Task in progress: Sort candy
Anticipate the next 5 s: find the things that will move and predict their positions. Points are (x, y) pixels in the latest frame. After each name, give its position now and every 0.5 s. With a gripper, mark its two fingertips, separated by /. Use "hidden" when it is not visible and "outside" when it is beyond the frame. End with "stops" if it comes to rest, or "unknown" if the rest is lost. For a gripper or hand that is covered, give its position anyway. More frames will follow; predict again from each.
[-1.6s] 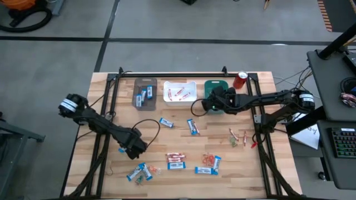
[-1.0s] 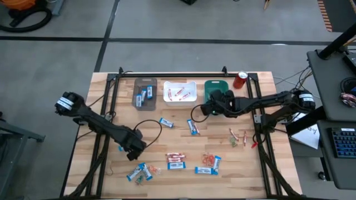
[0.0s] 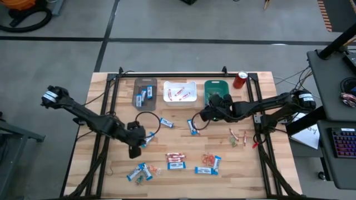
blue and white candy bar: (147, 139) (148, 139) (149, 139) (150, 136) (148, 117) (144, 93) (146, 95) (149, 100) stops
robot's left gripper: (146, 143)/(146, 143) (146, 137)/(148, 144) (145, 137)/(147, 143) (145, 141)/(145, 142) (146, 115)/(146, 115) (142, 93)/(142, 93) (141, 90)/(144, 93) (152, 96)/(154, 100) (160, 103)/(161, 108) (163, 105)/(164, 110) (164, 105)/(164, 110)
robot's right gripper: (205, 104)/(210, 100) (205, 104)/(210, 101) (205, 104)/(210, 100) (204, 104)/(210, 100) (204, 104)/(209, 101) (204, 106)/(209, 103) (200, 114)/(205, 110) (199, 130)/(203, 127) (213, 146)/(218, 144) (225, 159)/(230, 158) (235, 150)/(240, 147)

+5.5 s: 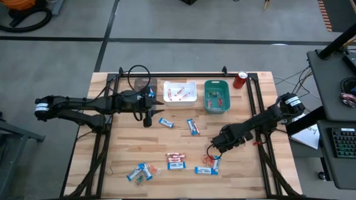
robot's left gripper: (164, 105)/(164, 110) (164, 105)/(164, 110) (163, 114)/(163, 119) (162, 122)/(162, 127) (161, 123)/(161, 127) (161, 122)/(160, 130) (166, 123)/(165, 131) (167, 119)/(166, 127) (168, 122)/(167, 130) (167, 127)/(166, 136) (165, 127)/(164, 137)
robot's right gripper: (232, 146)/(237, 143) (232, 146)/(233, 145) (224, 143)/(225, 142) (213, 117)/(213, 117) (218, 96)/(219, 96) (216, 97)/(221, 95) (210, 104)/(214, 101) (208, 108)/(212, 104) (195, 135)/(196, 129) (183, 153)/(183, 147) (172, 155)/(173, 149)

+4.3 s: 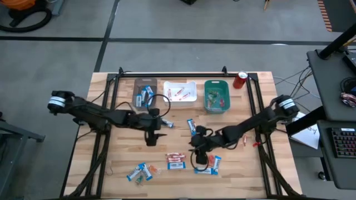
pink candy roll: (174, 154) (174, 153) (174, 151) (174, 150) (174, 143) (175, 129) (178, 104) (180, 94) (178, 94) (176, 95) (173, 97)
robot's left gripper: (167, 126)/(167, 134) (165, 127)/(165, 136) (165, 127)/(165, 137) (165, 128)/(165, 137) (165, 128)/(165, 137) (163, 125)/(163, 135) (162, 124)/(162, 134) (162, 120)/(162, 131) stops
robot's right gripper: (189, 150)/(189, 144) (175, 155)/(175, 149) (172, 153)/(172, 148) (173, 150)/(173, 147) (173, 149)/(173, 148) (174, 127)/(174, 126) (177, 95)/(177, 94) (182, 93)/(182, 92) (179, 92)/(179, 91) (175, 92)/(176, 91) (172, 92)/(172, 91)

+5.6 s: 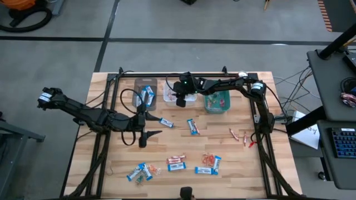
blue and white candy bar: (135, 173) (135, 173) (135, 173) (135, 172) (136, 171) (136, 170) (136, 169) (136, 168) (138, 158) (142, 125) (144, 105)
robot's left gripper: (162, 121)/(162, 131) (158, 127)/(159, 136) (145, 149)/(147, 157) (133, 166)/(135, 175) (134, 166)/(136, 174) (135, 166)/(138, 174) (136, 165)/(138, 171) (137, 165)/(137, 165) (138, 158)/(138, 158) (144, 122)/(144, 122) (144, 90)/(144, 90)
robot's right gripper: (172, 94)/(173, 90) (176, 93)/(177, 87) (181, 115)/(181, 109) (185, 128)/(186, 122) (185, 129)/(186, 123) (185, 130)/(186, 124) (185, 129)/(185, 123) (184, 129)/(184, 123) (185, 129)/(185, 123) (193, 131)/(193, 125) (197, 138)/(196, 131)

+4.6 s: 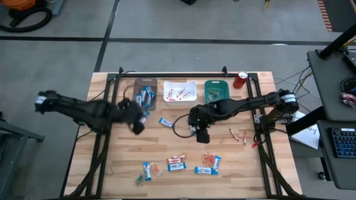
blue and white candy bar: (143, 118) (145, 102) (146, 89) stops
pink candy roll: (234, 134) (234, 134) (234, 134) (234, 134) (234, 134) hidden hidden hidden hidden hidden (183, 97)
robot's left gripper: (144, 114)/(144, 114) (146, 88)/(146, 88) (147, 91)/(147, 91) (146, 90)/(148, 92) (151, 97)/(153, 101) (155, 112)/(156, 117) (157, 112)/(158, 118) (164, 122)/(165, 128) (166, 135)/(166, 141) stops
robot's right gripper: (194, 133)/(194, 126) (197, 139)/(197, 132) (196, 139)/(196, 132) (196, 139)/(197, 132) (215, 143)/(218, 138) (234, 138)/(238, 133) (233, 138)/(236, 134) (230, 136)/(230, 135) (215, 135)/(215, 134) (191, 117)/(192, 116) (185, 92)/(185, 92)

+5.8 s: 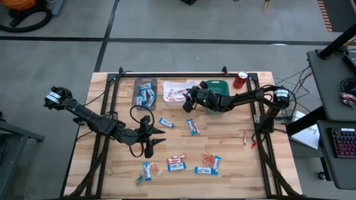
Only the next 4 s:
blue and white candy bar: (166, 123) (166, 123) (166, 123) (166, 123) (166, 123) (166, 123) (166, 125) (157, 114) (149, 97)
robot's left gripper: (165, 133)/(166, 139) (165, 133)/(166, 138) (167, 131)/(167, 136) (169, 124)/(168, 130) (167, 119)/(167, 127) (168, 122)/(167, 127) (168, 125)/(168, 126) (167, 119)/(167, 120) (143, 89)/(144, 89)
robot's right gripper: (183, 93)/(186, 89) (182, 104)/(184, 99) (190, 130)/(191, 123) (192, 141)/(192, 134) stops

